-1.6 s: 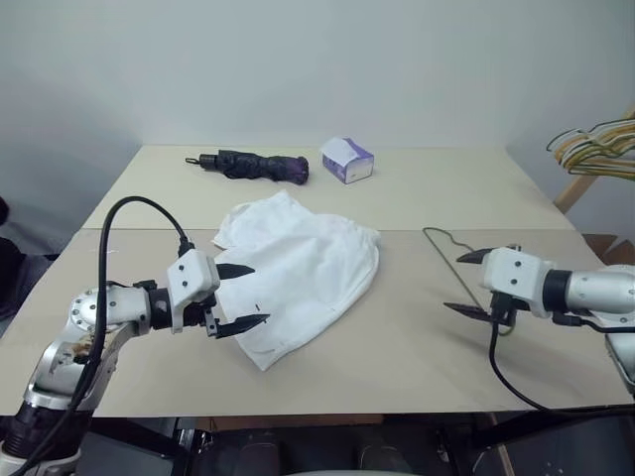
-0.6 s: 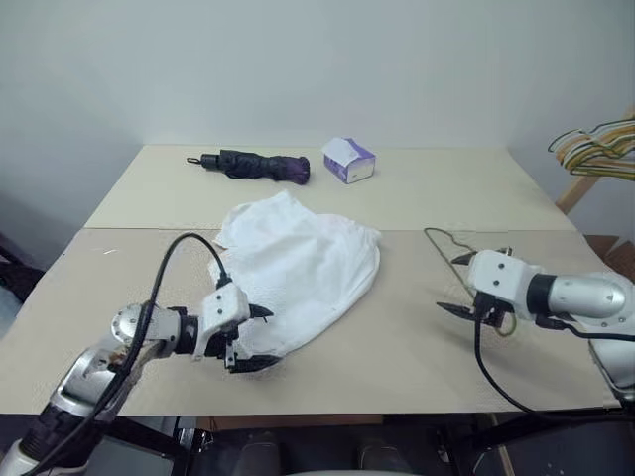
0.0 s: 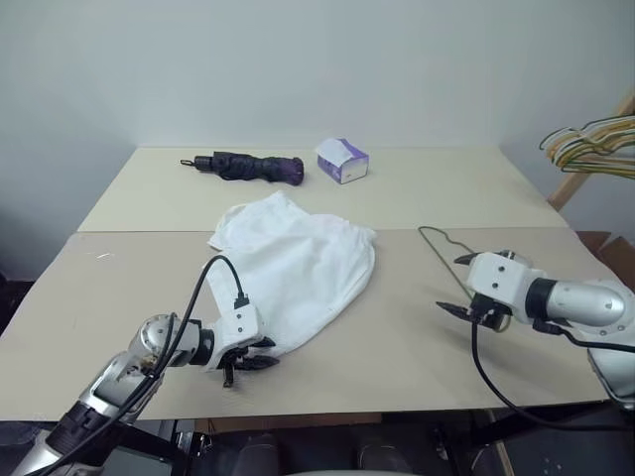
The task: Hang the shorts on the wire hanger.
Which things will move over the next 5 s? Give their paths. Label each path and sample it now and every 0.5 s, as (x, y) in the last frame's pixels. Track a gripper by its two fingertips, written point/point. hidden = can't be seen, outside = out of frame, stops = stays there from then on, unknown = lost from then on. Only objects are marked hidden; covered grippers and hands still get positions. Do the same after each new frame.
white shorts: (288, 274) (285, 269) (282, 264) (280, 264) (279, 278) (279, 296) (285, 290) (294, 183) (297, 229) (285, 305) (286, 318)
green wire hanger: (472, 271) (472, 270) (471, 270) (470, 270) (470, 270) (470, 270) (469, 269) (462, 264) (456, 264) (458, 269) (460, 270)
left gripper: (276, 344)/(280, 361) (254, 330)/(261, 343) (233, 315)/(242, 326) (217, 311)/(227, 321) (208, 336)/(217, 345) (198, 363)/(206, 373) (197, 331)/(203, 340) (192, 179)/(199, 186) (202, 264)/(208, 272) (198, 390)/(197, 406) (224, 359)/(220, 395)
right gripper: (452, 262)/(435, 302) (415, 250)/(402, 288) (378, 239)/(369, 274) (358, 247)/(355, 267) (379, 290)/(376, 302) (395, 335)/(393, 341) (400, 319)/(398, 326) (415, 190)/(411, 195) (396, 249)/(394, 255) (389, 332)/(393, 347) (415, 315)/(420, 333)

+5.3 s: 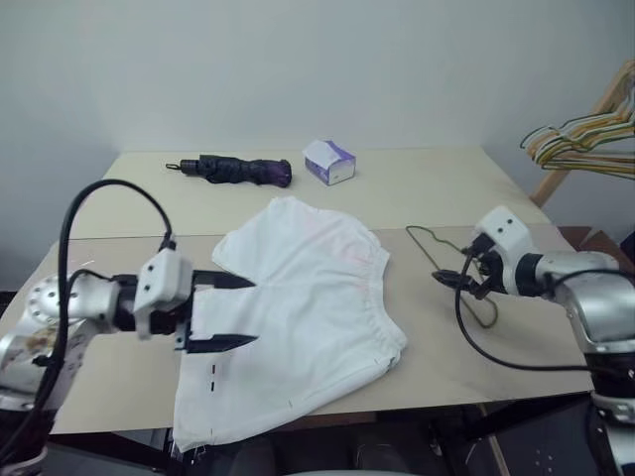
white shorts: (286, 318) (279, 321) (279, 321) (280, 321) (282, 320) (279, 321) (277, 322) (275, 323) stops
green wire hanger: (460, 270) (451, 267) (451, 267) (441, 257) (414, 208) (360, 174) (353, 181) (346, 189) (309, 166) (300, 146) (305, 145)
left gripper: (256, 285)/(259, 337) (294, 280)/(298, 332) (296, 275)/(302, 325) (293, 247)/(309, 288) (300, 204)/(323, 216) (314, 162)/(321, 162) (314, 168)/(321, 168) (314, 174)/(321, 174) (271, 148)/(277, 149) (249, 129)/(254, 132) (250, 128)/(255, 131)
right gripper: (437, 272)/(432, 275) (463, 285)/(437, 297) (457, 290)/(449, 296) (449, 283)/(444, 288) (428, 251)/(425, 257) (384, 236)/(379, 242) (378, 235)/(367, 251) (372, 234)/(355, 259) (402, 240)/(384, 272) (371, 251)/(366, 278) (358, 258)/(355, 273)

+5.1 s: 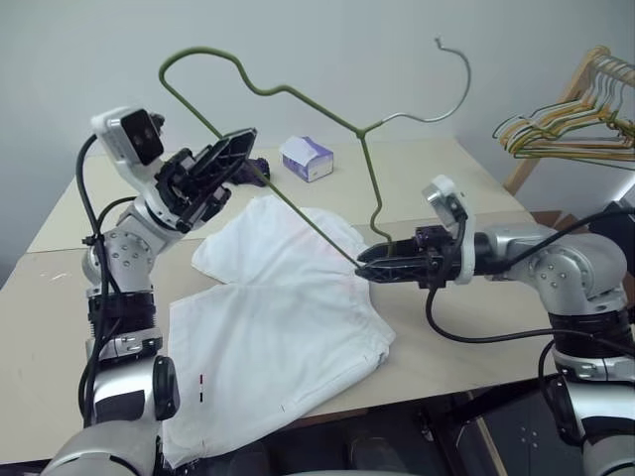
white shorts: (271, 323) (271, 323) (271, 323) (271, 323) (271, 323) (272, 323) (277, 322) (289, 312) (284, 312) (271, 319) (264, 323)
green wire hanger: (306, 146) (300, 156) (346, 133) (447, 271) (444, 302) (426, 300) (405, 287) (389, 255) (359, 244) (324, 246) (300, 245)
left gripper: (251, 129)/(256, 132) (247, 133)/(252, 136) (283, 208)/(288, 229) (274, 261)/(285, 295) (279, 270)/(289, 305) (279, 275)/(289, 310) (281, 281)/(292, 318) (285, 282)/(296, 319) (283, 252)/(288, 291) (279, 212)/(275, 255) (275, 203)/(266, 243)
right gripper: (357, 259)/(354, 272) (354, 266)/(351, 272) (370, 245)/(368, 250) (473, 343)/(471, 348) (471, 363)/(469, 368) (459, 360)/(457, 365) (444, 339)/(443, 344) (430, 310)/(428, 314) (410, 295)/(408, 299) (387, 282)/(384, 286) (371, 271)/(368, 276)

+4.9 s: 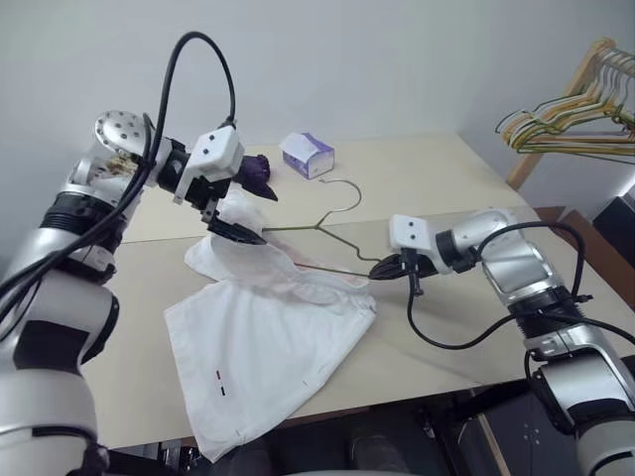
white shorts: (264, 323) (263, 323) (262, 323) (255, 322) (249, 318) (247, 316) (271, 311) (290, 306) (307, 295) (314, 290) (314, 292)
green wire hanger: (301, 245) (298, 244) (295, 243) (292, 223) (292, 205) (289, 199) (288, 207) (288, 221) (292, 223) (295, 222) (299, 222)
left gripper: (278, 200)/(267, 243) (266, 212)/(263, 243) (254, 225)/(259, 244) (244, 208)/(251, 224) (240, 192)/(247, 208) (238, 189)/(245, 204) (235, 196)/(243, 211) (235, 207)/(242, 223) (240, 208)/(247, 223) (244, 207)/(251, 222) (249, 207)/(256, 222)
right gripper: (371, 272)/(368, 277) (369, 268)/(366, 274) (367, 265)/(364, 270) (415, 211)/(396, 244) (371, 259)/(349, 283) (344, 281)/(337, 288) (372, 271)/(368, 274) (390, 255)/(386, 258) (382, 222)/(378, 227) (368, 210)/(363, 220) (368, 217)/(359, 240)

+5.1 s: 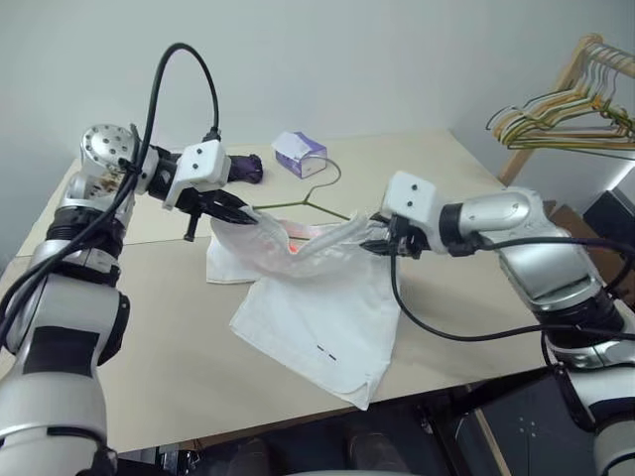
white shorts: (315, 293) (317, 296) (319, 297) (330, 292) (425, 285) (566, 257) (585, 256) (580, 264) (575, 272) stops
green wire hanger: (300, 222) (303, 229) (308, 230) (351, 215) (486, 220) hidden hidden hidden hidden hidden hidden
left gripper: (250, 207)/(258, 222) (252, 213)/(260, 229) (257, 214)/(265, 230) (254, 169)/(262, 218) (291, 168)/(304, 218) (307, 161)/(321, 211) (305, 167)/(319, 217) (306, 154)/(319, 208) (306, 156)/(319, 210) (288, 172)/(305, 220) (262, 190)/(284, 230)
right gripper: (369, 218)/(359, 245) (362, 224)/(352, 252) (363, 236)/(348, 249) (391, 242)/(385, 247) (504, 261)/(501, 266) outside outside outside outside outside (544, 104)/(580, 107)

